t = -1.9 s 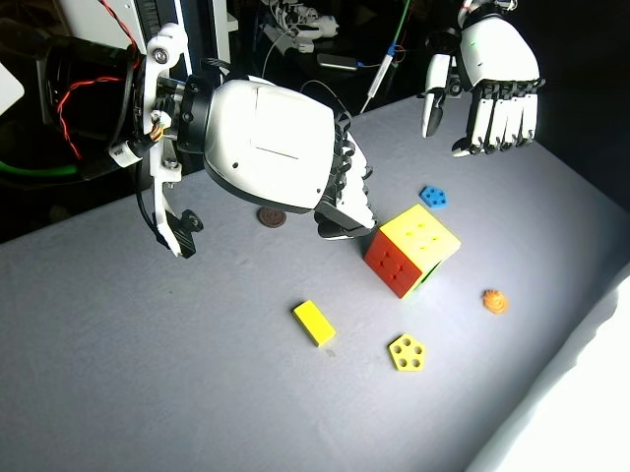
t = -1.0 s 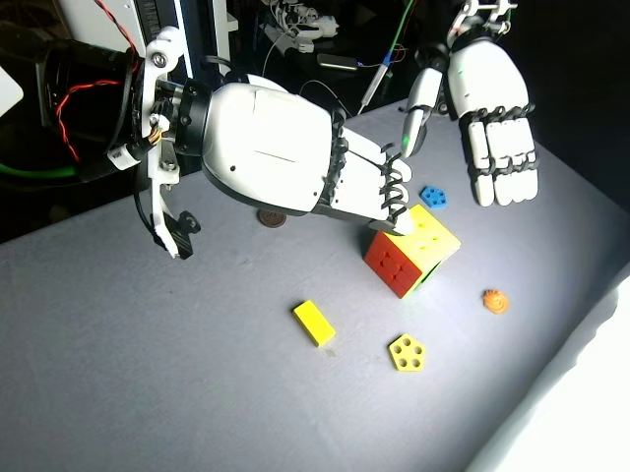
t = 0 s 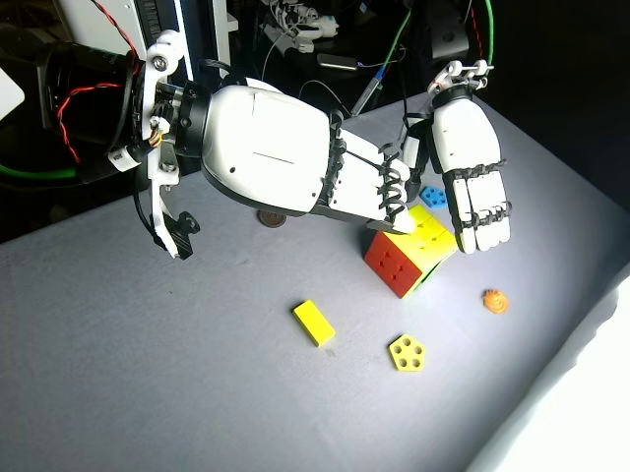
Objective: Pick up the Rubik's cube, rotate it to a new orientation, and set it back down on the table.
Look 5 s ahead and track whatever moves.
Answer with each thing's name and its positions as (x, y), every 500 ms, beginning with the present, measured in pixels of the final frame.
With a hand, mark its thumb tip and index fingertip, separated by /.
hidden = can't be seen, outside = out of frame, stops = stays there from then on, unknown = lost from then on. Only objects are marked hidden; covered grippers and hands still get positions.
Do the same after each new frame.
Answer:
left robot hand: (317, 136)/(407, 178) (315, 138)/(403, 179) (315, 139)/(401, 180) (315, 140)/(400, 181) (315, 140)/(399, 181) (315, 140)/(399, 182) (314, 140)/(398, 182) (312, 141)/(394, 184) (309, 144)/(388, 185) (304, 148)/(382, 188) (303, 150)/(381, 188)
right robot hand: (407, 201)/(469, 251) (404, 209)/(464, 264) (404, 214)/(463, 271) (404, 218)/(462, 279) (402, 219)/(455, 283) (401, 220)/(449, 287) (400, 221)/(449, 289) (399, 222)/(451, 290) (396, 224)/(453, 290) (391, 226)/(450, 287) (388, 226)/(445, 282)

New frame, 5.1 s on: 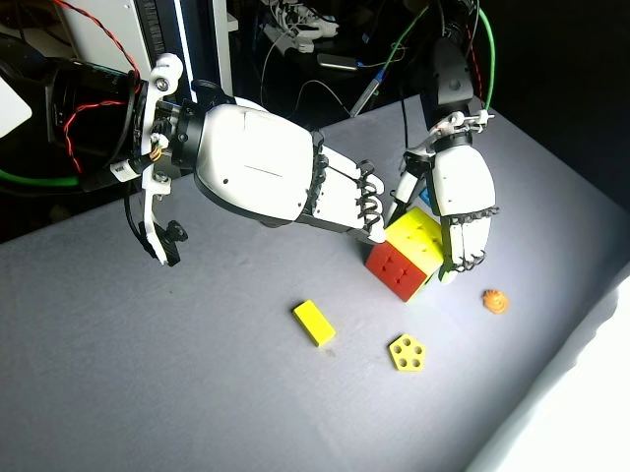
Rubik's cube: (408, 254) (428, 244) (440, 228) (431, 224) (428, 222) (426, 221) (427, 221) (427, 221) (428, 220) (432, 220) (435, 220)
left robot hand: (303, 149)/(381, 188) (304, 157)/(399, 210) (307, 164)/(391, 225) (325, 157)/(415, 195) (333, 171)/(408, 202) (344, 165)/(415, 190) (339, 169)/(409, 193) (334, 173)/(397, 197) (335, 176)/(389, 202) (338, 178)/(392, 205) (342, 181)/(397, 207)
right robot hand: (388, 225)/(444, 281) (405, 209)/(463, 273) (412, 199)/(484, 258) (406, 189)/(474, 255) (399, 189)/(469, 253) (400, 190)/(469, 253) (399, 190)/(468, 253) (399, 191)/(469, 253) (400, 192)/(471, 253) (405, 193)/(477, 252) (407, 194)/(482, 252)

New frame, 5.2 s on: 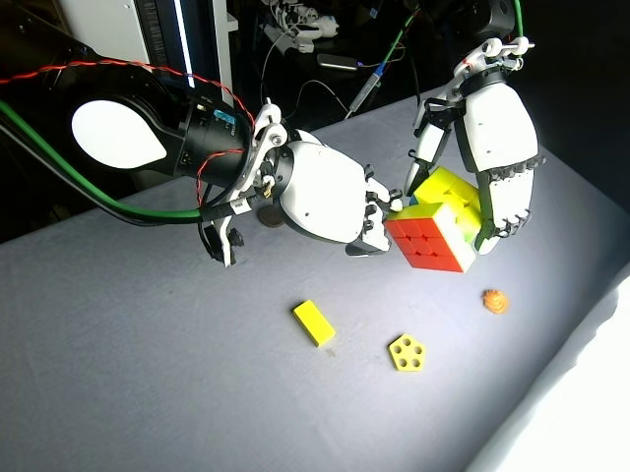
Rubik's cube: (436, 220) (438, 220) (440, 221) (441, 221) (436, 222) (428, 223) (421, 225) (407, 227) (391, 229) (384, 233) (382, 234)
left robot hand: (344, 182)/(399, 207) (345, 187)/(396, 217) (340, 194)/(388, 228) (343, 192)/(391, 225) (339, 192)/(388, 232) (330, 193)/(379, 246) (322, 194)/(371, 259) (328, 192)/(383, 262) (344, 189)/(409, 259) stops
right robot hand: (408, 194)/(482, 252) (409, 194)/(485, 251) (410, 195)/(487, 251) (412, 195)/(488, 251) (408, 195)/(483, 253) (400, 195)/(471, 254) (393, 196)/(460, 256) (382, 197)/(442, 258) (368, 200)/(420, 260) (358, 204)/(414, 262) (352, 204)/(420, 268)

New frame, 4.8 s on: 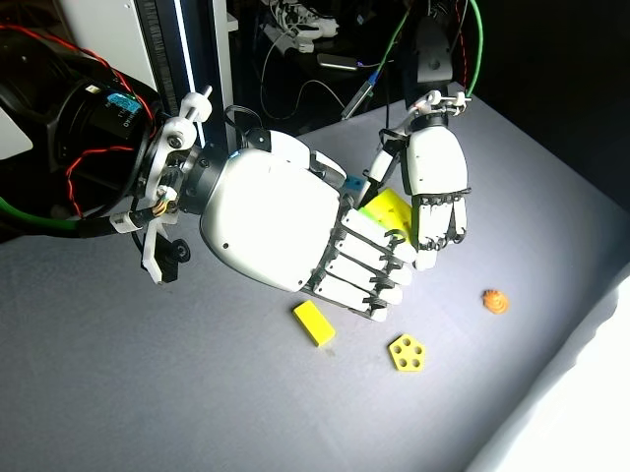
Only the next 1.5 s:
left robot hand: (345, 187)/(412, 256) (345, 188)/(413, 258) (345, 188)/(412, 257) (340, 194)/(360, 258)
right robot hand: (358, 206)/(422, 267) (342, 201)/(416, 269) (353, 191)/(443, 257) (365, 165)/(415, 223)

